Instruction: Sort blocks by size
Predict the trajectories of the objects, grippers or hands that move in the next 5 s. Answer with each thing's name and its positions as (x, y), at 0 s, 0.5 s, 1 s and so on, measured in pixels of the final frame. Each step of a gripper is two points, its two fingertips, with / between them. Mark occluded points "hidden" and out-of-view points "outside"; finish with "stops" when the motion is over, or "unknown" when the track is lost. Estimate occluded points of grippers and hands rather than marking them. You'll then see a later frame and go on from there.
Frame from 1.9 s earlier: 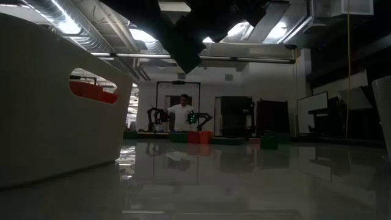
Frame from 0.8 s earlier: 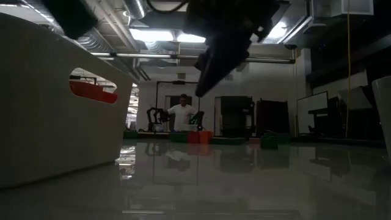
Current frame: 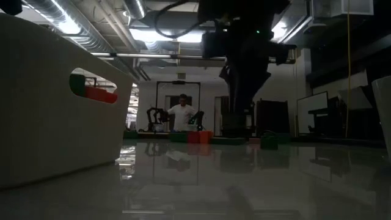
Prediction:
small green block: (269, 142) (269, 142) (269, 142) (269, 142) (269, 142) (272, 141) (279, 122) (309, 44) hidden hidden hidden
robot's left gripper: (7, 7)/outside (29, 14)/outside (42, 22)/(6, 3) (50, 27)/(19, 16) (51, 27)/(20, 16) (101, 36)/(84, 36) (125, 32)/(120, 32) (134, 42)/(132, 43) (146, 51)/(145, 51) (146, 60)/(148, 61) (143, 78)/(146, 79)
robot's right gripper: (236, 108)/(233, 109) (260, 119)/(259, 118) (256, 119)/(256, 117) (270, 129)/(266, 128) (269, 143)/(267, 140) (272, 140)/(270, 141) (281, 108)/(279, 121) (298, 8)/(296, 36) outside outside outside

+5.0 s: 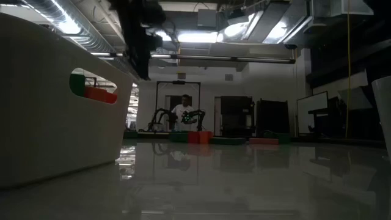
robot's left gripper: (143, 78)/(146, 79) (132, 111)/(133, 113) (127, 120)/(129, 122) (134, 130)/(135, 131) (135, 130)/(137, 132) (130, 130)/(132, 132) (124, 130)/(126, 132) (123, 130)/(125, 132) (123, 129)/(126, 132) (122, 131)/(125, 132) (126, 131)/(132, 133)

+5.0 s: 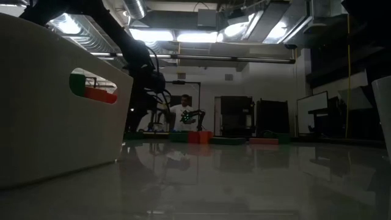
long green block: (133, 135) (136, 135) (137, 135) (140, 114) (97, 48) (46, 23) (24, 15) hidden hidden hidden hidden
small green block: (283, 138) (283, 138) (283, 138) (283, 138) (283, 138) (283, 138) (283, 138) (283, 138) (283, 138) (293, 125) (318, 94)
robot's left gripper: (126, 131)/(132, 133) (135, 131)/(143, 132) (134, 137)/(140, 139) (138, 118)/(142, 117) (96, 64)/(95, 56) (14, 24)/(6, 11) outside outside (2, 47)/outside (73, 60)/(67, 55) (162, 78)/(163, 76)
robot's right gripper: outside outside outside (336, 20)/(305, 35) (278, 86)/(275, 89) (277, 104)/(281, 104) (283, 122)/(289, 121) (281, 128)/(288, 128) (281, 141)/(287, 140) (295, 138)/(298, 139) (311, 99)/(311, 105)

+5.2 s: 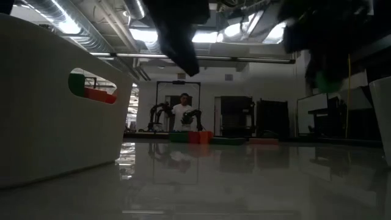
small orange block: (205, 137) (205, 137) (205, 137) (205, 137) (205, 137) (205, 137) (204, 137) (201, 137) (232, 116) (284, 77) (370, 16)
robot's left gripper: (192, 75)/(196, 73) (198, 78)/(202, 76) (204, 82)/(208, 80) (207, 130)/(205, 136) (211, 129)/(211, 135) (205, 127)/(212, 131) (201, 130)/(210, 132) (197, 138)/(204, 140) (215, 124)/(221, 125) (280, 82)/(287, 72) (385, 8)/outside
robot's right gripper: (334, 76)/(329, 86) outside outside outside/(361, 43) outside/(358, 42) outside/(358, 43) outside/(361, 46) outside/(360, 48) (385, 39)/(351, 53) (380, 77)/(354, 78) (337, 89)/(324, 86)

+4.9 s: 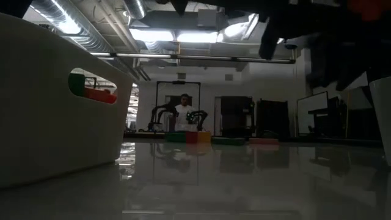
small orange block: (367, 7) (386, 49) hidden hidden hidden hidden hidden hidden hidden hidden hidden
small dark green block: (270, 136) (270, 136) (270, 136) (270, 136) (270, 136) (270, 136) (270, 136) (270, 136) (269, 135) (296, 113) (342, 77)
robot's left gripper: (367, 12)/outside outside (378, 64)/outside (264, 73)/(271, 68) (226, 90)/(230, 90) (225, 91)/(228, 91) (225, 91)/(228, 91) (222, 94)/(225, 94) (208, 101)/(210, 102) (193, 107)/(194, 109) (194, 107)/(196, 108)
robot's right gripper: (342, 85)/(327, 82) (313, 96)/(306, 95) (276, 96)/(279, 97) (267, 118)/(276, 120) (262, 122)/(273, 125) (267, 124)/(279, 127) (264, 131)/(276, 134) (265, 140)/(276, 142) (260, 131)/(268, 135) (263, 77)/(267, 88) (359, 29)/(353, 50)

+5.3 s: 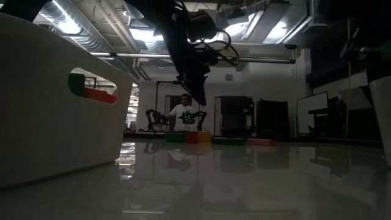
small red block: (192, 137) (192, 137) (192, 137) (194, 137) (195, 137) (197, 137) (211, 135) (255, 107) (309, 66) hidden hidden
robot's left gripper: (201, 104)/(204, 105) (200, 113)/(201, 115) (197, 125)/(197, 128) (197, 125)/(198, 127) (194, 125)/(195, 129) (192, 137)/(193, 140) (197, 139)/(197, 141) (243, 120)/(244, 118) (351, 30)/(362, 15) outside outside
robot's right gripper: outside outside outside outside outside outside outside outside (366, 83)/(344, 80) (343, 80)/(329, 74) (325, 84)/(317, 82)

